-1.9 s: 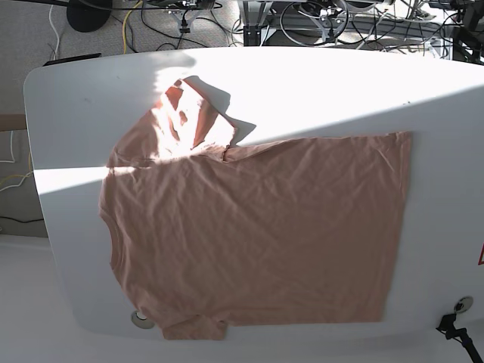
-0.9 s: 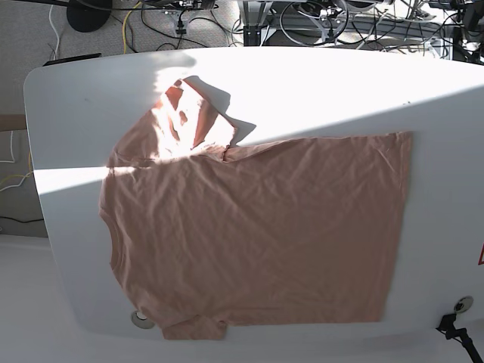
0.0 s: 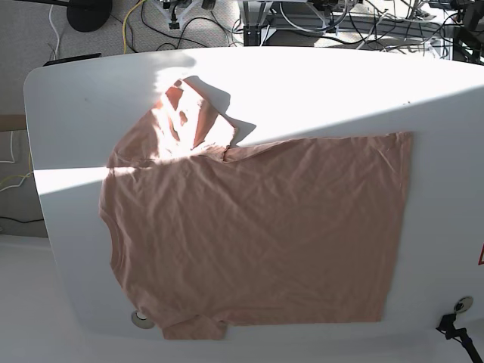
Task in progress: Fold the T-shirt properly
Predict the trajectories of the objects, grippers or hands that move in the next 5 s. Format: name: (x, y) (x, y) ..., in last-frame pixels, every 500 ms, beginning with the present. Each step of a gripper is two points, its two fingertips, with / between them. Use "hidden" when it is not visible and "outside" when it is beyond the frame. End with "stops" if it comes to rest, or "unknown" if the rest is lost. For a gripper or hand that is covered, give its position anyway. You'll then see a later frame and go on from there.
robot's left gripper: (324, 8)/(322, 8) outside outside outside (399, 49)/(374, 45) (407, 94)/(383, 95) (418, 113)/(395, 116) (418, 113)/(395, 116) (424, 113)/(402, 116) (433, 122)/(410, 126) (417, 137)/(390, 142)
robot's right gripper: (181, 2)/(180, 2) outside outside outside (180, 30)/(155, 32) (181, 81)/(155, 81) (184, 96)/(168, 89) (178, 96)/(165, 87) (190, 111)/(178, 101) (189, 98)/(189, 97) (189, 99)/(189, 99)

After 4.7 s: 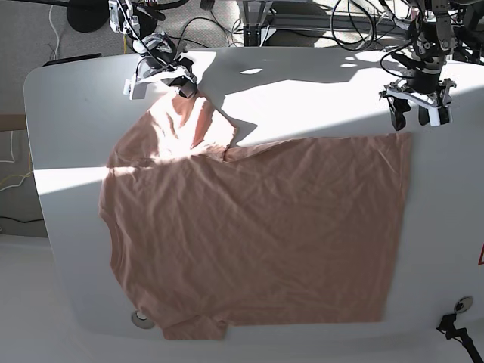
salmon-pink T-shirt: (247, 222) (247, 222) (247, 222) (247, 221) (251, 209) (263, 185) (263, 192) (263, 206) (264, 213) (265, 217) (266, 217)
robot's left gripper: (424, 131)/(402, 136) (417, 140)/(391, 147) (407, 145)/(394, 148) (400, 149)/(400, 149) (405, 126)/(405, 126) (426, 98)/(425, 98) (412, 172)/(412, 172) (413, 192)/(413, 192) (419, 208)/(418, 208) (424, 209)/(423, 209) (458, 212)/(429, 215)
robot's right gripper: (189, 98)/(189, 97) (190, 100)/(189, 100) (189, 102)/(189, 102) (189, 102)/(189, 102) (184, 86)/(183, 86) (180, 54)/(180, 54) (181, 132)/(181, 132) (180, 182)/(179, 182) (175, 206)/(175, 206) (175, 219)/(169, 214) (147, 212)/(122, 204)

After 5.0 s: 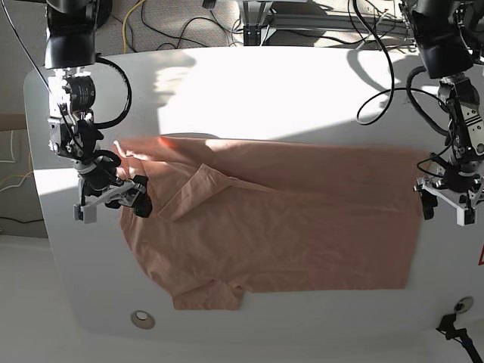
salmon-pink T-shirt: (266, 217) (266, 217) (266, 217) (265, 216) (267, 217) (267, 199) (257, 170) (255, 167) (255, 166) (264, 160) (270, 147)
robot's left gripper: (458, 212)/(429, 215) (449, 181)/(418, 179) (449, 182)/(418, 180) (445, 162)/(417, 162) (428, 169)/(411, 170) (423, 159)/(419, 159) (434, 102)/(429, 101) (462, 133)/(428, 131) (433, 137)/(403, 134) (420, 128)/(418, 128) (427, 88)/(425, 88)
robot's right gripper: (147, 212)/(122, 204) (131, 161)/(101, 161) (130, 156)/(117, 155) (125, 153)/(124, 153) (129, 153)/(127, 153) (136, 139)/(134, 139) (120, 88)/(118, 88) (122, 85)/(121, 85) (125, 88)/(123, 89) (126, 89)/(125, 89) (122, 79)/(121, 79)

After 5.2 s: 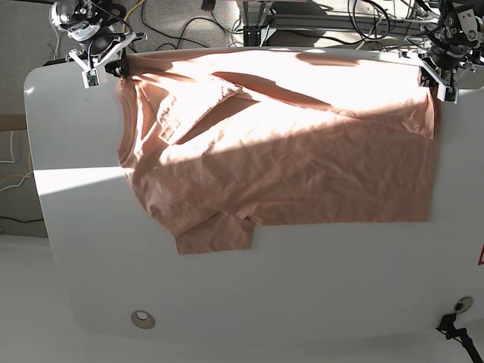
salmon-pink T-shirt: (271, 140) (263, 136) (263, 136) (263, 136) (263, 136) (264, 136) (265, 135) (266, 135) (267, 134) (268, 132) (272, 128)
robot's left gripper: (429, 88)/(424, 87) (458, 106)/(419, 96) (465, 195)/(426, 193) (440, 213)/(407, 214) (430, 211)/(401, 213) (415, 211)/(413, 211) (414, 206)/(413, 206) (415, 205)/(414, 205) (415, 205)/(414, 205) (415, 205)/(414, 205) (431, 198)/(429, 198)
robot's right gripper: (122, 79)/(120, 79) (122, 101)/(103, 104) (129, 187)/(107, 190) (140, 195)/(119, 198) (138, 197)/(117, 199) (150, 257)/(131, 255) (177, 247)/(160, 244) (201, 244)/(184, 241) (207, 241)/(198, 240) (213, 234)/(212, 234) (195, 221)/(194, 222)

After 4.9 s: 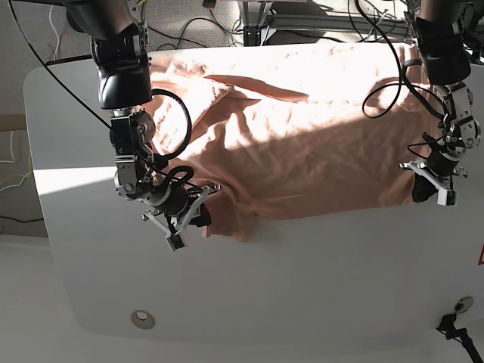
salmon-pink T-shirt: (271, 130) (276, 119) (282, 112) (287, 114) (287, 122) (283, 127) (281, 116) (283, 111) (291, 107) (291, 105) (288, 100)
robot's left gripper: (421, 201)/(419, 201) (441, 198)/(440, 198) (449, 195)/(447, 195) (450, 195)/(448, 195) (429, 226)/(427, 226) (432, 220)/(430, 220) (433, 180)/(432, 180) (440, 165)/(439, 165) (443, 177)/(441, 176) (450, 171)/(449, 171) (450, 136)/(448, 135)
robot's right gripper: (205, 221)/(204, 221) (182, 180)/(181, 180) (184, 150)/(183, 151) (175, 146)/(174, 147) (168, 175)/(167, 175) (163, 190)/(163, 190) (173, 144)/(172, 144) (171, 128)/(170, 129) (175, 148)/(174, 149) (177, 122)/(176, 123) (170, 110)/(169, 110)

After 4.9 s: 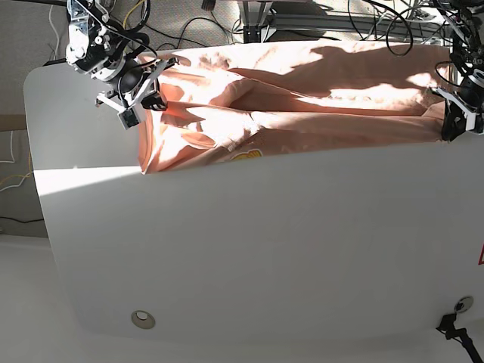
salmon-pink T-shirt: (288, 101) (289, 100) (290, 100) (284, 106) (268, 134) (265, 136) (265, 136) (256, 137) (248, 138) (237, 139) (225, 139)
robot's left gripper: (450, 140)/(449, 139) (460, 138)/(430, 127) (420, 139)/(413, 136) (404, 128)/(404, 128) (382, 162)/(382, 162) (439, 183)/(416, 179) (447, 136)/(421, 138) (406, 154)/(390, 154) (375, 162)/(373, 161) (299, 159)/(297, 158) (284, 167)/(259, 151)
robot's right gripper: (167, 112)/(166, 112) (180, 110)/(156, 120) (190, 149)/(186, 151) (205, 124)/(205, 124) (180, 155)/(179, 155) (181, 156)/(181, 156) (181, 155)/(181, 155) (184, 153)/(184, 153) stops

